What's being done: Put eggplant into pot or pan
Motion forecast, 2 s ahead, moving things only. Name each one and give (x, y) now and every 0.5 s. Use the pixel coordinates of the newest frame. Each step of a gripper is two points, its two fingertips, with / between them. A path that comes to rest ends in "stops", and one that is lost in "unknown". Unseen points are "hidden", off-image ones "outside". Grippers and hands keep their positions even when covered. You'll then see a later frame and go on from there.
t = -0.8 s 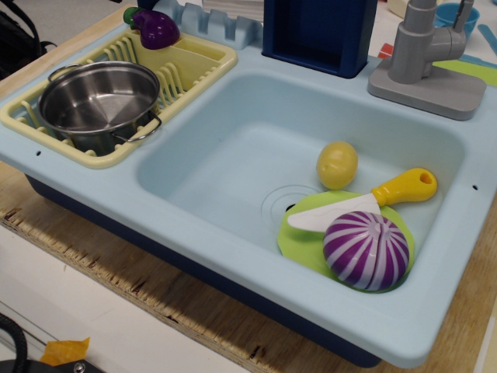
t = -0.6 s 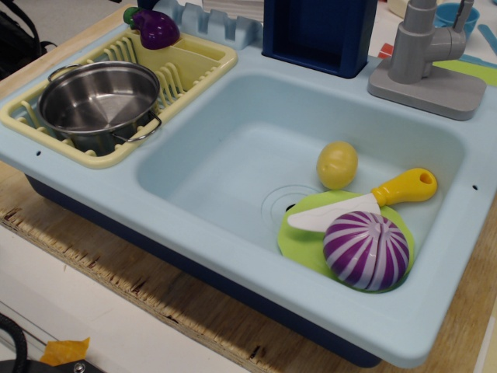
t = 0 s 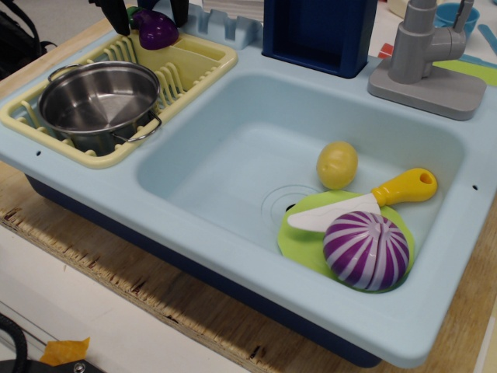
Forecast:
purple toy eggplant: (155, 28) (153, 31) (154, 31) (133, 36) (99, 62)
black robot gripper: (124, 34)/(181, 26) (129, 34)/(180, 27) (133, 31)/(178, 25) (111, 35)/(156, 28) (76, 62)/(122, 52)

